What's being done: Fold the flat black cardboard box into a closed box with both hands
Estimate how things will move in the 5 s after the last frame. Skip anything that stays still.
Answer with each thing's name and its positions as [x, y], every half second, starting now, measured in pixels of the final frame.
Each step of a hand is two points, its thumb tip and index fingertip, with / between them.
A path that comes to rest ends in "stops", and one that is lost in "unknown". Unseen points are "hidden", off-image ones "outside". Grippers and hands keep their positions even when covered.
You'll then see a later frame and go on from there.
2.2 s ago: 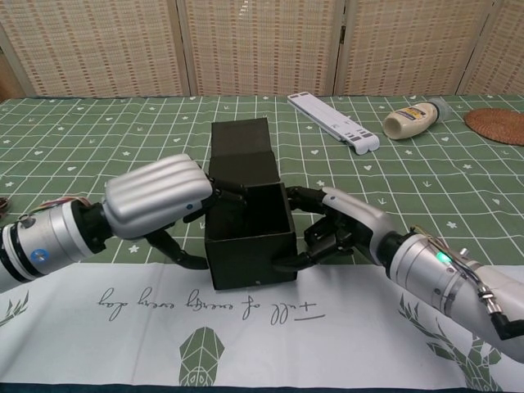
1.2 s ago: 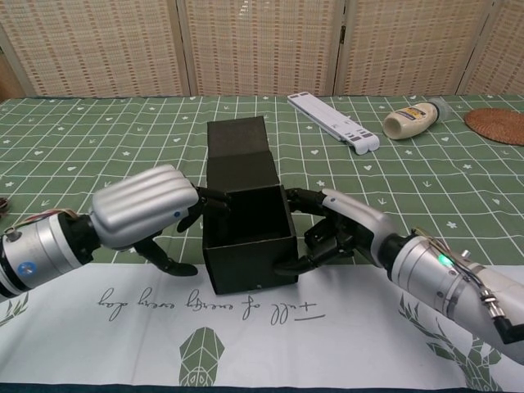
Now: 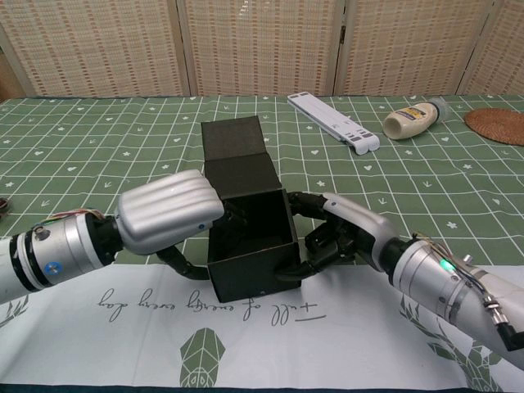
black cardboard box: [248, 219] [247, 219] [251, 206] [253, 195] [228, 189] [223, 199] [224, 204] [224, 204] [225, 203] [230, 200] [238, 199]
left robot hand: [211, 274]/[245, 216] [211, 276]/[245, 218] [204, 261]/[242, 190] [197, 249]/[254, 165] [177, 224]/[224, 119] [159, 217]/[197, 107] [144, 228]/[174, 123] [151, 253]/[171, 159] [183, 264]/[192, 180] [203, 253]/[203, 176] [213, 255]/[208, 179]
right robot hand: [276, 274]/[284, 198] [276, 275]/[284, 199] [275, 258]/[287, 188] [272, 243]/[288, 179] [245, 236]/[263, 174] [245, 249]/[259, 178] [276, 228]/[280, 150] [317, 151]/[316, 73] [342, 107]/[344, 32] [357, 104]/[358, 31] [365, 108]/[366, 34]

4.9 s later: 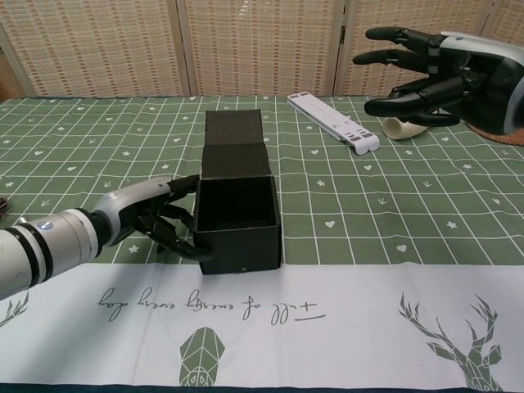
black cardboard box: [237, 200] [242, 196] [241, 192] [234, 170] [239, 160] [269, 172] [269, 161] [253, 199] [237, 204] [218, 208] [217, 213]
left robot hand: [211, 255]/[207, 179] [219, 253]/[210, 180] [220, 246]/[210, 184] [207, 231]/[200, 161] [202, 231]/[201, 148] [222, 255]/[226, 160] [226, 257]/[229, 171] [216, 247]/[213, 172] [201, 236]/[200, 168] [182, 230]/[194, 160] [167, 234]/[181, 155]
right robot hand: [364, 107]/[365, 34] [369, 111]/[371, 38] [363, 119]/[366, 46] [346, 138]/[350, 74] [310, 151]/[316, 94] [281, 147]/[274, 99] [245, 133]/[233, 85] [221, 143]/[213, 81] [221, 178]/[195, 108] [225, 205]/[189, 133] [238, 215]/[197, 149]

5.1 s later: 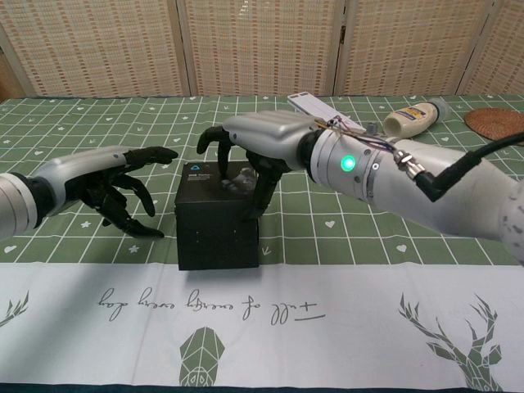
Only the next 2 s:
left robot hand: [164, 235]/[178, 155] [163, 237]/[181, 153] [146, 221]/[165, 133] [115, 195]/[136, 100] outside
right robot hand: [242, 217]/[199, 152] [245, 213]/[215, 177] [272, 196]/[244, 162] [319, 157]/[297, 127] outside

